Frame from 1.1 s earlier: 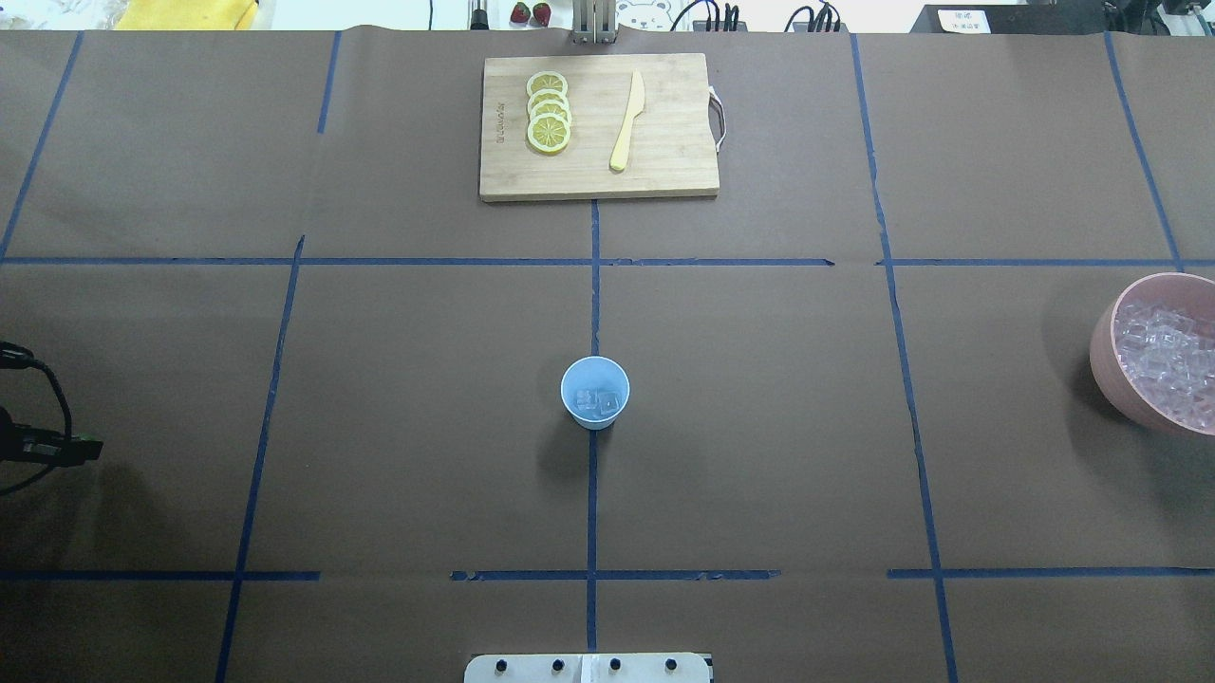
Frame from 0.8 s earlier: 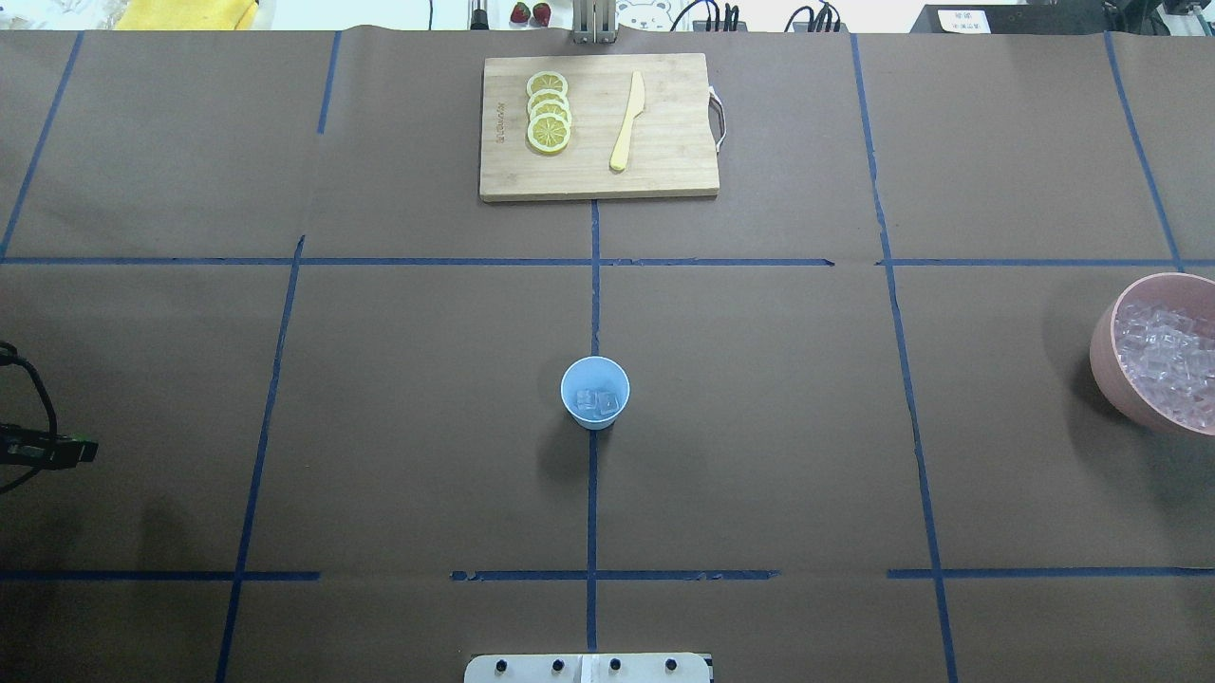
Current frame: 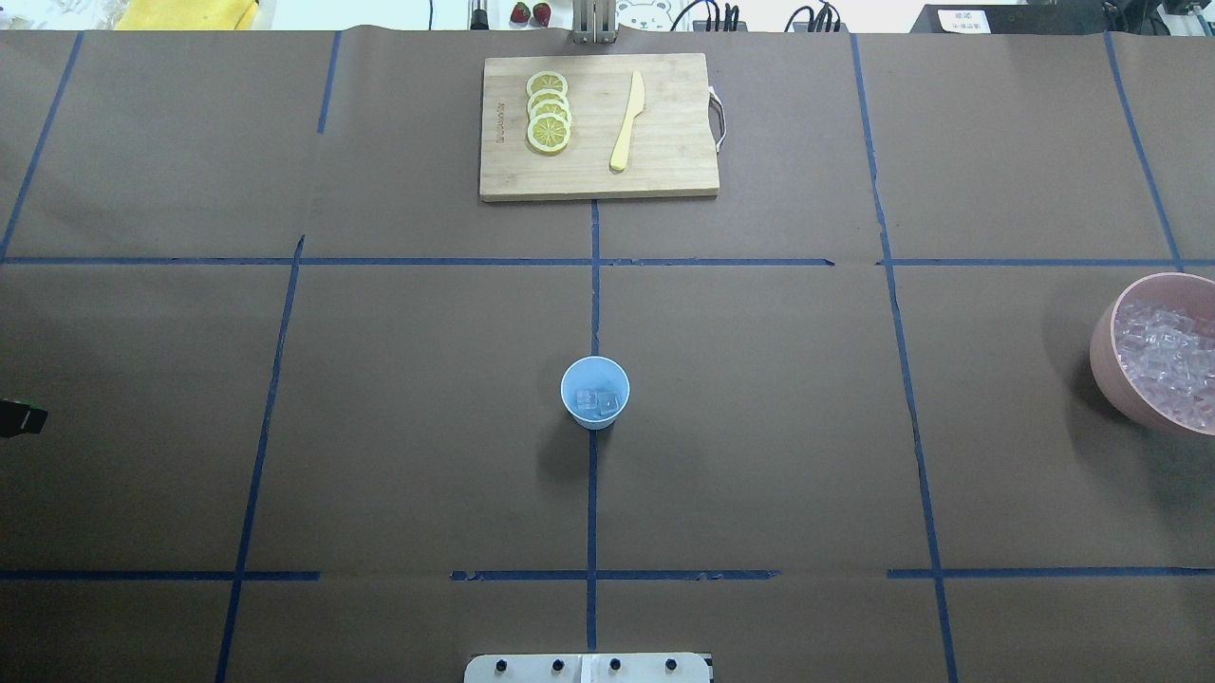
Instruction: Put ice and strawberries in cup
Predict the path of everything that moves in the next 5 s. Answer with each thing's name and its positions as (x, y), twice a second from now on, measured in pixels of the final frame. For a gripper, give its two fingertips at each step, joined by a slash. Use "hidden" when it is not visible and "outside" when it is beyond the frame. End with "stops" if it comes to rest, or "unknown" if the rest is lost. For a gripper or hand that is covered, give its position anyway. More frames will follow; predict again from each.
red strawberry: hidden (177, 370) (380, 362) (540, 354) hidden hidden hidden hidden (583, 397) stops
robot's left gripper: (18, 401)/(47, 408) (146, 352)/(179, 357) (406, 349)/(439, 348) (548, 340)/(577, 336) (584, 359)/(611, 354) (582, 362)/(612, 358) (559, 363)/(634, 352) (491, 360)/(571, 361) (293, 316)/(374, 335) (42, 253)/(119, 287) outside

